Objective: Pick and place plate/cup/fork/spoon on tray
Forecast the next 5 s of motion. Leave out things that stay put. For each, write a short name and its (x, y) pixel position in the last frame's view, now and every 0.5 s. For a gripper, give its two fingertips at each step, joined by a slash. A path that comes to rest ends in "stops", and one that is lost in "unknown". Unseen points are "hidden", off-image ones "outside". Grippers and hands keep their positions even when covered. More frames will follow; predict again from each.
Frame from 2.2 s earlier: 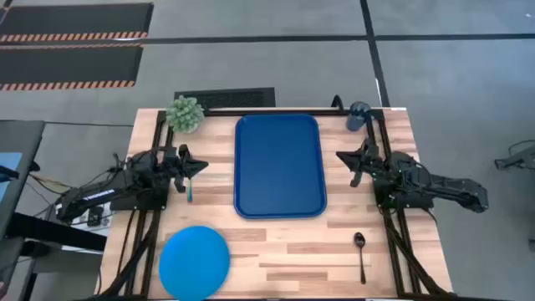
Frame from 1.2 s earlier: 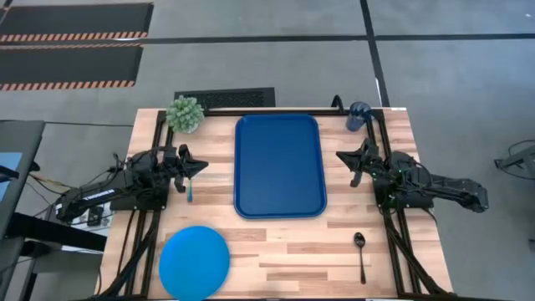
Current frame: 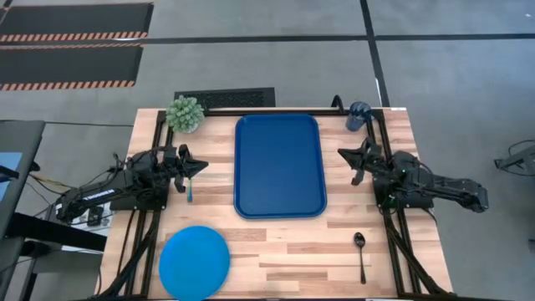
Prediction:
dark blue tray: (279, 165) (279, 165) (279, 165) (279, 165) (279, 165) (279, 166) (281, 172) (282, 178) (295, 176) (293, 177) (286, 175)
robot's right gripper: (338, 150)/(339, 149) (342, 145)/(342, 145) (329, 152)/(329, 152) (324, 160)/(327, 158) (324, 155)/(332, 154) (314, 156)/(321, 156) (314, 159)/(316, 159) (314, 157)/(315, 157) (317, 143)/(318, 142) (297, 136)/(298, 135) (282, 135)/(282, 133)

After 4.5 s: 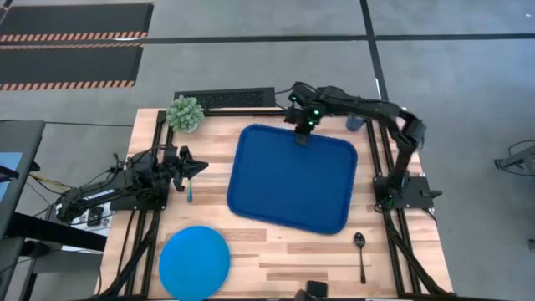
dark blue tray: (293, 177) (286, 175) (280, 174) (281, 175) stops
robot's right gripper: (297, 136)/(298, 135) (282, 135)/(282, 133) (278, 135)/(278, 133) (277, 137)/(277, 135) (276, 137)/(276, 135) (275, 139)/(275, 137) (274, 139)/(274, 137) (274, 140)/(274, 135) (271, 138)/(271, 133) (261, 138)/(261, 138) (253, 148)/(253, 147)

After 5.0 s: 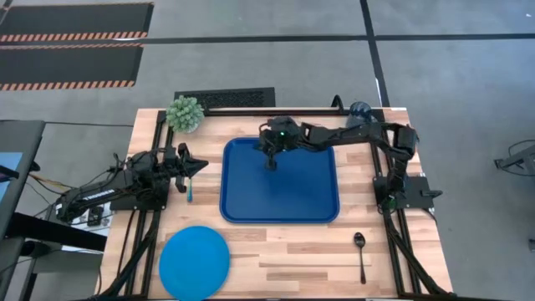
robot's right gripper: (253, 148)/(253, 147) (279, 168)/(279, 168) (280, 175)/(280, 175) (298, 178)/(298, 178) (288, 179)/(288, 179) (284, 183)/(284, 182) (266, 198)/(266, 198) (265, 215)/(265, 214) (267, 217)/(267, 217) stops

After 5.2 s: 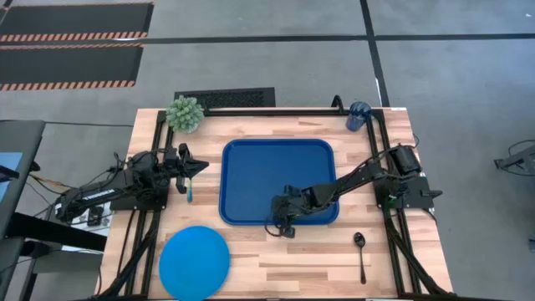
robot's left gripper: (209, 164)/(209, 164) (209, 164)/(209, 164) (209, 164)/(209, 164) (209, 164)/(209, 164) (209, 165)/(209, 165) (209, 165)/(209, 165) (209, 164)/(209, 164) (209, 168)/(209, 168) (213, 186)/(213, 186) (209, 206)/(209, 206) (197, 224)/(197, 225)
robot's right gripper: (277, 216)/(277, 216) (282, 216)/(282, 216) (281, 219)/(281, 219) (287, 224)/(287, 224) (281, 217)/(281, 217) (272, 211)/(272, 211) (272, 211)/(272, 211) (265, 214)/(265, 214) (262, 205)/(262, 205) (261, 186)/(261, 186) (262, 184)/(262, 184)

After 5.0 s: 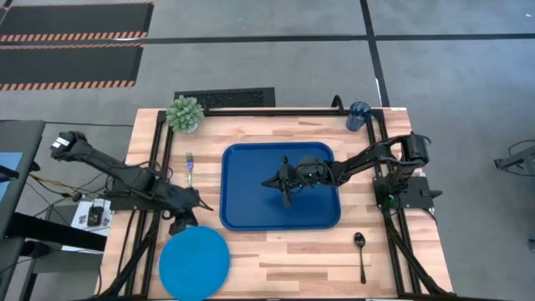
light blue round plate: (195, 263) (195, 263) (195, 263) (195, 269) (234, 252) (266, 209) (278, 190) (281, 181) (279, 180) (277, 184) (276, 186)
robot's left gripper: (197, 224)/(197, 225) (194, 223)/(194, 229) (194, 229)/(193, 234) (189, 239)/(189, 239) (214, 228)/(214, 228) (239, 188)/(239, 188) (257, 171)/(257, 171) (260, 160)/(260, 160) (256, 162)/(256, 162) stops
robot's right gripper: (262, 184)/(262, 184) (263, 189)/(263, 188) (263, 189)/(263, 189) (264, 190)/(264, 190) (281, 191)/(281, 190) (302, 185)/(302, 185) (303, 176)/(303, 176) (300, 177)/(300, 177) stops

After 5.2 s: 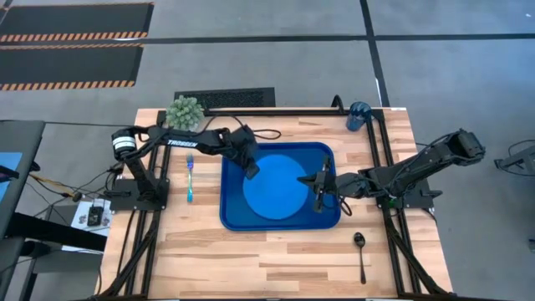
robot's left gripper: (255, 167)/(255, 167) (255, 167)/(255, 168) (255, 168)/(256, 169) (256, 166)/(257, 168) (255, 165)/(257, 168) (259, 162)/(260, 165) (251, 168)/(251, 168) (239, 168)/(239, 168) stops
robot's right gripper: (298, 180)/(298, 179) (298, 180)/(298, 179) (298, 180)/(298, 179) (298, 180)/(298, 179) (298, 180)/(298, 179) (298, 180)/(298, 179) (298, 174)/(299, 173) (321, 142)/(327, 136) (348, 115)/(358, 110) (345, 116)/(353, 112) (343, 118)/(344, 117)

